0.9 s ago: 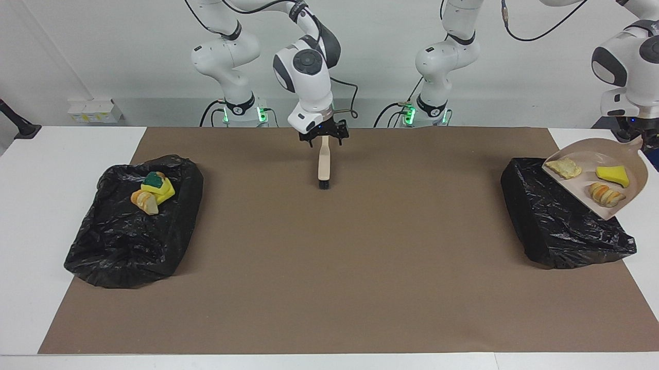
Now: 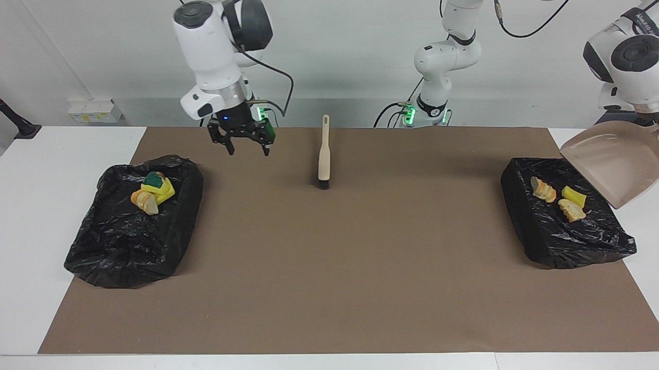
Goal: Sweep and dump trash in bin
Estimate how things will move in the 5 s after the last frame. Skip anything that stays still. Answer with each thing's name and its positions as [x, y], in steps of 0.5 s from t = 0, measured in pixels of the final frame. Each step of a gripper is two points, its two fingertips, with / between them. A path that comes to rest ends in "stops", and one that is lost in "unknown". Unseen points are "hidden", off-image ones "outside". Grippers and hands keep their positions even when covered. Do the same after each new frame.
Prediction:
beige dustpan: [621, 159] [566, 182] [489, 208] [416, 220] [368, 235] [346, 251] [336, 248] stops
robot's left gripper: outside [601, 144]/[612, 150] [504, 170]/[516, 174] [418, 182]/[429, 184] [362, 200]/[372, 200] [337, 217]/[347, 217] [328, 215]/[340, 215] [329, 211]/[358, 211] [400, 178]/[434, 182] [466, 141]/[503, 146] [511, 114]/[550, 118]
robot's right gripper: [233, 153]/[265, 154] [170, 142]/[205, 145] [157, 124]/[194, 127] [154, 116]/[191, 117] [146, 108]/[184, 109] stops

